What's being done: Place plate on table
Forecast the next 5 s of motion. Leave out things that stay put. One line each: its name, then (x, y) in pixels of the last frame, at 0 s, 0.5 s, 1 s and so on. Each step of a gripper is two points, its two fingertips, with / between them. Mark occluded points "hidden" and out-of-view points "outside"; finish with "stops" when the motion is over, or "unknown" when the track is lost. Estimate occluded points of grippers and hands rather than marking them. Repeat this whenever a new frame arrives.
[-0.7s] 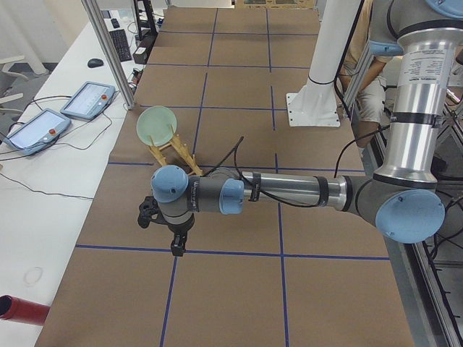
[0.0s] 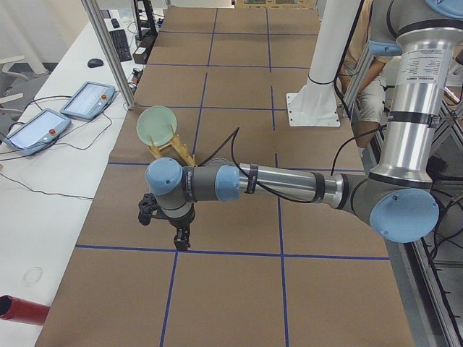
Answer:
pale green plate: (156, 126) (156, 126) (156, 126) (156, 126) (156, 126) (156, 126) (156, 125) (156, 117) (156, 109) (182, 109) (210, 110)
black robot gripper: (182, 250)/(183, 245) (174, 213)/(175, 208) (166, 176)/(167, 171) (158, 141)/(159, 136) (157, 131)/(158, 130) (156, 122)/(157, 125) (155, 113)/(155, 119) (155, 105)/(155, 109) (155, 97)/(155, 99) (179, 95)/(178, 97) (203, 95)/(202, 97)

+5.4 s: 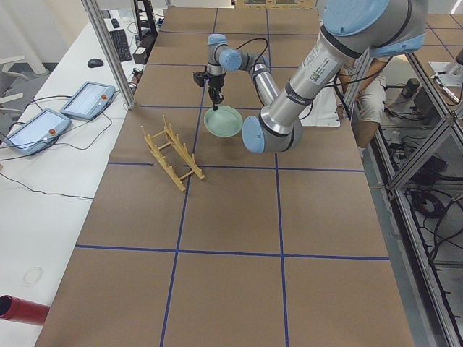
pale green plate: (223, 121) (230, 128) (234, 131) stops
black robot gripper: (216, 109)/(216, 108) (224, 117)/(224, 115) (211, 115)/(211, 112) (187, 108)/(187, 104) (184, 139)/(185, 134) (187, 180)/(188, 175) (190, 221)/(190, 216) (196, 242)/(197, 237) (196, 248)/(196, 243) (192, 251)/(193, 245) (193, 254)/(194, 249)

